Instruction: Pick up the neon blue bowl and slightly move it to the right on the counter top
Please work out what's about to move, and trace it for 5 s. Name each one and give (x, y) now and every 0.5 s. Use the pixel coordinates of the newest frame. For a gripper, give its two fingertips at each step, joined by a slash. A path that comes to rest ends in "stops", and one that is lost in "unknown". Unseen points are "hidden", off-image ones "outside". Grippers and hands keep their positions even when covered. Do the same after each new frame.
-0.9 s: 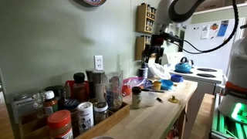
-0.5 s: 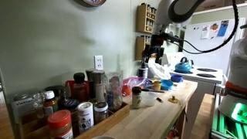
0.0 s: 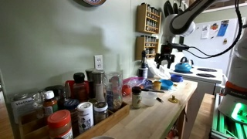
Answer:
neon blue bowl: (166, 84) (166, 84) (166, 84) (166, 84) (166, 84) (168, 83) (174, 80) (179, 77) (181, 78) (186, 81) (190, 82)
gripper: (168, 68)/(158, 68) (178, 72)/(168, 73) (179, 74)/(169, 75) (177, 82)/(170, 83) (172, 83)/(169, 84) (170, 83)/(170, 83) (178, 78)/(178, 78) (182, 77)/(182, 77) (185, 78)/(185, 78) (193, 81)/(192, 81) (192, 81)/(192, 81)

